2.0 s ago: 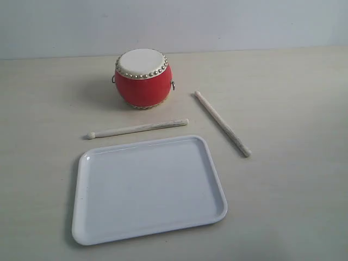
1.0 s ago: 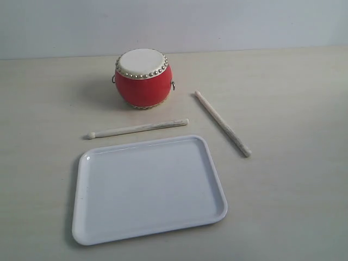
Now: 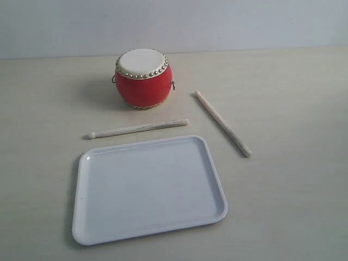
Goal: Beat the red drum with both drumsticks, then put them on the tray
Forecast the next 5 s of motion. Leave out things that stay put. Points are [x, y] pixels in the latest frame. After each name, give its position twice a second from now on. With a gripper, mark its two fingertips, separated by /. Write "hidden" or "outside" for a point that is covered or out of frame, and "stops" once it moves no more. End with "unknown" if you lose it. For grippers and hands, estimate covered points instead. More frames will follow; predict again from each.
wooden drumstick: [222, 124] [222, 124] [222, 124] [222, 124] [222, 124] [222, 124] [222, 124] [222, 124] [222, 124] [220, 125] [224, 93]
robot's right gripper: outside outside [326, 38]/[326, 38] [286, 52]/[286, 51] [261, 115]/[269, 112] [229, 126]/[245, 119] [223, 130]/[239, 123] [223, 143]/[238, 136] [224, 142]/[238, 135] [228, 142]/[234, 139] [230, 89]/[237, 86]

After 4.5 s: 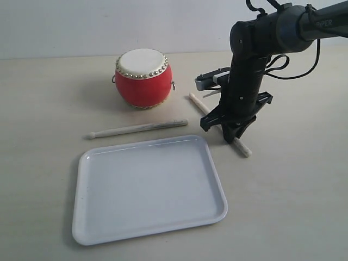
wooden drumstick: [220, 125] [224, 93] [228, 61] [229, 42] [227, 43] [226, 43] [225, 43] [229, 42] [234, 42] stops
robot's left gripper: outside outside outside [58, 45]/[63, 41] [94, 98]/[100, 95] [104, 76]/[109, 73] [124, 68]/[128, 62] [128, 111]/[129, 106] [146, 108]/[146, 104] [156, 106]/[157, 102] [157, 108]/[158, 104]
robot's right gripper: [228, 142]/[234, 139] [230, 89]/[237, 86] [240, 63]/[247, 60] [238, 63]/[245, 60] [236, 64]/[243, 61] [233, 65]/[241, 62] [233, 65]/[240, 62] [234, 65]/[241, 62] [244, 63]/[251, 59] stops

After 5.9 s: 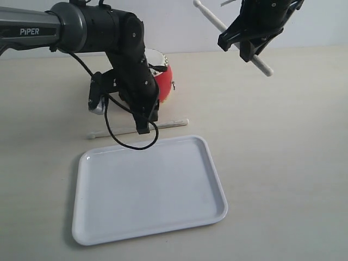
wooden drumstick: [233, 38] [232, 44] stops
robot's left gripper: [156, 120]/[156, 116] [160, 129]/[159, 114] [157, 129]/[156, 113] [160, 130]/[158, 112] [157, 133]/[155, 115] [151, 139]/[152, 121] [140, 135]/[142, 116] [141, 132]/[143, 114] [143, 138]/[144, 120] [147, 140]/[147, 122] [147, 138]/[147, 131]
robot's right gripper: [244, 59]/[251, 55] [243, 68]/[250, 64] stops

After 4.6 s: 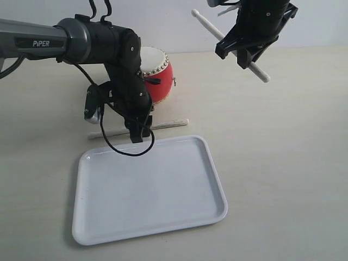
wooden drumstick: [231, 46] [230, 45] [225, 47] [221, 48] [218, 49] [218, 49] [218, 49] [216, 48] [208, 58] [197, 56] [181, 52]
wooden drumstick: [138, 129] [133, 134] [113, 112] [94, 89] [83, 75] [81, 74] [75, 65] [68, 45] [55, 68] [81, 73] [92, 68]
robot's left gripper: [148, 139]/[148, 123] [144, 139]/[144, 132] [96, 92]/[101, 85] [79, 70]/[90, 71] [80, 78]/[90, 79] [79, 78]/[90, 79] [74, 69]/[85, 72] [85, 49]/[94, 50] [46, 75]/[55, 80] [81, 76]/[87, 80] [92, 77]/[97, 81]
robot's right gripper: [242, 66]/[249, 62] [242, 66]/[248, 62] [236, 67]/[243, 63] [229, 69]/[236, 66] [227, 70]/[234, 67] [227, 71]/[234, 68] [227, 71]/[234, 68] [227, 71]/[234, 68] [217, 78]/[224, 76] [206, 78]/[213, 75] [189, 73]/[196, 70]

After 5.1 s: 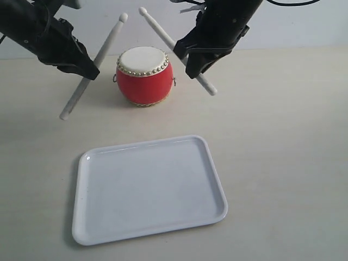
wooden drumstick: [178, 52] [179, 53] [182, 53] [183, 70] [183, 72] [182, 50] [178, 68] [183, 54] [188, 37] [183, 55] [160, 89]
wooden drumstick: [94, 66] [100, 77] [101, 95] [99, 95] [100, 89] [108, 93] [103, 72] [105, 75] [101, 88] [79, 78] [33, 77]
robot's left gripper: [92, 71]/[98, 75] [101, 85]/[107, 88] [105, 88]/[111, 91] [97, 102]/[103, 105] [93, 81]/[99, 84] [111, 109]/[117, 112] [98, 70]/[105, 72] [103, 84]/[109, 87] [107, 104]/[113, 106] [102, 76]/[109, 78] [27, 71]/[37, 75]
robot's right gripper: [188, 75]/[195, 73] [202, 84]/[209, 81] [198, 79]/[205, 76] [193, 80]/[200, 77] [191, 108]/[198, 105] [190, 58]/[197, 56] [187, 120]/[193, 117] [185, 61]/[192, 59] [190, 45]/[197, 42] [192, 52]/[199, 49] [184, 115]/[189, 108]

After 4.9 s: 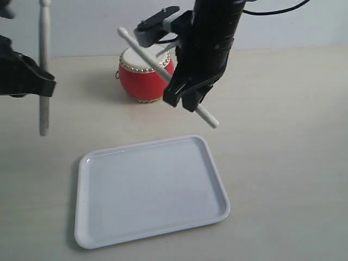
wooden drumstick: [168, 78] [136, 130] [140, 153] [139, 167] [143, 169] stops
wooden drumstick: [44, 65] [1, 114] [2, 115] [2, 115] [3, 110] [4, 94] [8, 79] [19, 47] [27, 37] [38, 38] [43, 48]
robot's left gripper: [50, 79]/[60, 83] outside outside outside outside outside outside/[9, 64] [24, 38]/[34, 38] [39, 35]/[45, 32] [42, 36]/[44, 34] [52, 51]/[53, 48]
robot's right gripper: [190, 106]/[196, 101] [169, 143]/[170, 134] [174, 150]/[171, 142] [172, 166]/[170, 158] [175, 173]/[172, 158] [143, 160]/[145, 140] [77, 120]/[95, 103] [61, 98]/[81, 81] [59, 95]/[81, 79] [53, 82]/[77, 68] [54, 81]/[75, 68]

